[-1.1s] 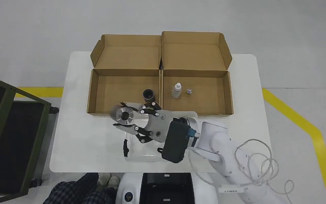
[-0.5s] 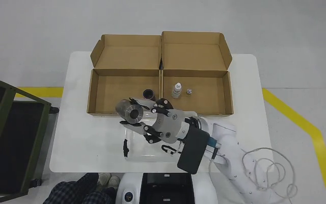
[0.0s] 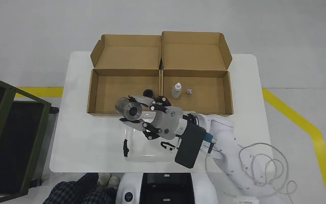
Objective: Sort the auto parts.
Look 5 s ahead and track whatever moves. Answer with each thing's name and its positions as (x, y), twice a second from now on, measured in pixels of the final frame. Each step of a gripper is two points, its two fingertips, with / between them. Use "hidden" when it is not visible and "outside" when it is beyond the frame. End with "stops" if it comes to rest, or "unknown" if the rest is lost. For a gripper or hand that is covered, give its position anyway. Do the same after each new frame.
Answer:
silver metal cylindrical bushing: (128, 109) (126, 103) (123, 97) hidden hidden hidden hidden hidden hidden hidden (130, 100)
robot's right gripper: (122, 120)/(129, 101) (118, 107)/(123, 93) (116, 102)/(121, 91) (118, 98)/(123, 88) (120, 102)/(124, 94) (123, 102)/(126, 94) (125, 102)/(128, 93) (126, 104)/(129, 96) (120, 102)/(125, 88) (112, 104)/(117, 85) (140, 102)/(152, 78)

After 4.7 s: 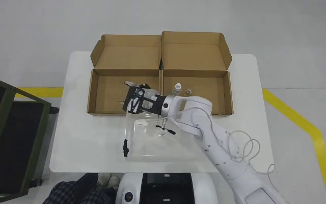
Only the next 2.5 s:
robot's right gripper: (120, 104)/(127, 84) (153, 104)/(172, 75) (182, 109)/(211, 81) (211, 111)/(245, 93) (221, 120)/(254, 104) (222, 120)/(255, 105)

